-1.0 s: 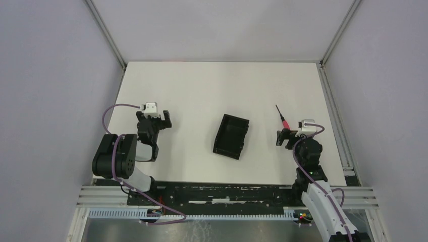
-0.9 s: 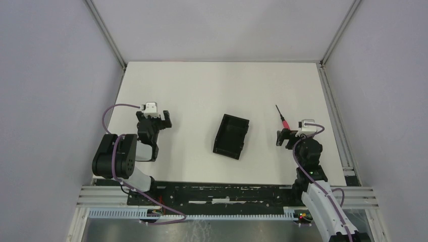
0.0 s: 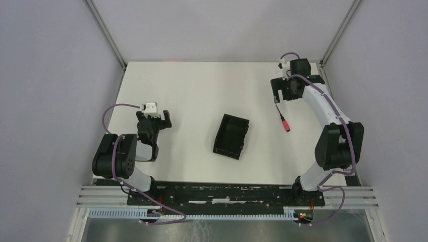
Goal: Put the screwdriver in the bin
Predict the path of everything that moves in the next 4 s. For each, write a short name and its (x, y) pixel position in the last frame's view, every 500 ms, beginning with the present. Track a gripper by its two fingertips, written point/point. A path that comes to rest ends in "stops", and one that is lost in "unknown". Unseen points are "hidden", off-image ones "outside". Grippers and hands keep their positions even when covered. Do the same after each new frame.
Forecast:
red-handled screwdriver: (283, 118) (282, 118) (283, 116) (260, 104) (229, 123) (230, 137) stops
robot's right gripper: (276, 101)/(293, 97) (278, 125)/(286, 123) (285, 122)/(285, 122) (275, 110)/(276, 110) (232, 134)/(233, 133) (229, 139)/(236, 137) (223, 124)/(240, 117) (262, 112)/(281, 108) (274, 128)/(293, 127)

